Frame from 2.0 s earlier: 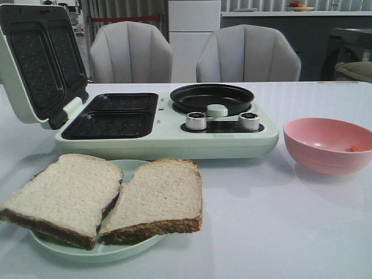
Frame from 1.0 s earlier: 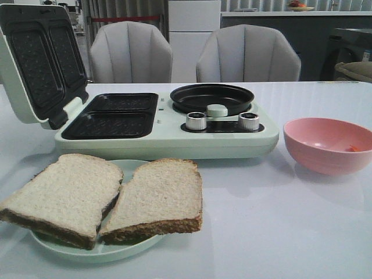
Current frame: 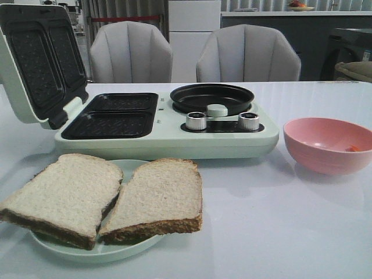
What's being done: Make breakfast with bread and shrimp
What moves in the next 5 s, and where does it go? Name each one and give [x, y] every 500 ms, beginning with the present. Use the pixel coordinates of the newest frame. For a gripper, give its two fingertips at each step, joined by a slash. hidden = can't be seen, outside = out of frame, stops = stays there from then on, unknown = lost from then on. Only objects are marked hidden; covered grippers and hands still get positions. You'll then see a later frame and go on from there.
bread slice: [63, 198] [63, 198] [63, 198] [63, 198] [63, 198] [63, 198] [63, 198] [61, 164] [58, 131] [72, 78] [115, 37]
robot's left gripper: outside outside outside outside outside [20, 184]/outside [30, 192]/outside [27, 205]/[17, 220] [15, 144]/[8, 158] [24, 61]/[21, 76] [91, 14]/[91, 24]

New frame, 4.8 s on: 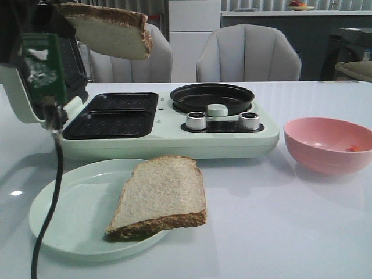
bread slice: [105, 31] [130, 46] [129, 67] [128, 89] [126, 96] stops
robot's left gripper: [65, 16]/[64, 29] [103, 38]/[103, 47] [102, 83]/[101, 91] [105, 90]/[105, 103] [95, 77]/[98, 103] [91, 23]/[102, 49] outside outside outside outside outside

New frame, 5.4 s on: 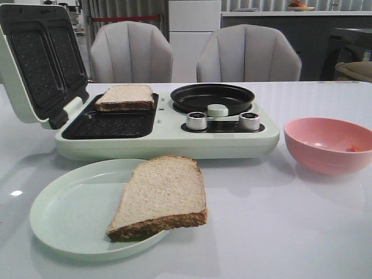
bread slice: [162, 198] [162, 198] [162, 198] [162, 195] [165, 182] [169, 168] [130, 80] [110, 95] [110, 104] [114, 111] [115, 113]
robot's right gripper: outside outside [270, 114]/[305, 128] [198, 158]/[226, 177] [179, 170]/[202, 188] [180, 123]/[190, 134] [150, 41]/[159, 52] [129, 67]/[136, 77] [129, 75]/[137, 84] [128, 75]/[148, 92] [138, 50]/[164, 61]

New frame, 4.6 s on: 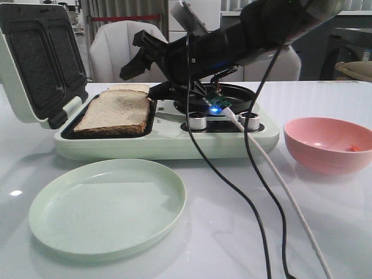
robot's right gripper: [130, 74]/[152, 92] [142, 35]/[167, 45] outside outside outside outside outside stops

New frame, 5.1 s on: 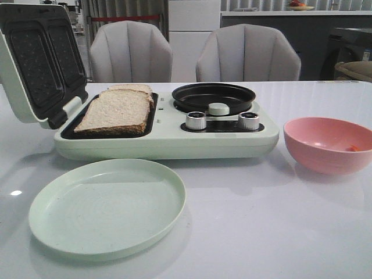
mint green sandwich maker lid: [42, 65] [69, 76] [96, 87] [108, 93] [108, 96] [109, 98] stops
robot's left gripper: outside/[4, 12] [21, 36]/[28, 23] [99, 25]/[106, 13] [146, 74]/[154, 66] [150, 85]/[173, 67] [105, 35]/[135, 24] outside outside outside outside outside

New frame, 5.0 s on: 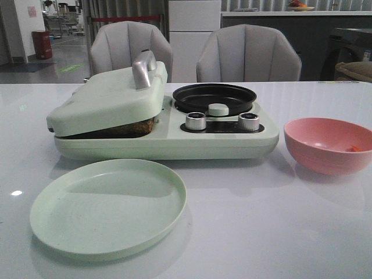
pink bowl: [330, 145] [330, 145] [330, 145] [330, 145] [323, 138] [291, 82] [258, 24] [229, 27] [214, 39] [208, 41] [205, 31]
orange shrimp: [350, 153] [350, 153] [350, 153] [350, 153] hidden hidden [258, 25] [240, 49] [227, 66] [225, 69] [210, 93]
orange shrimp: hidden hidden hidden hidden hidden hidden [233, 22] [217, 48] [204, 67] [203, 71] [198, 93]
robot's right gripper: outside outside outside [360, 117]/outside [354, 141]/[366, 143] [358, 84]/[368, 85] [286, 8]/[295, 10] [254, 29]/[263, 28] [246, 14]/[256, 10] [230, 32]/[238, 26] outside

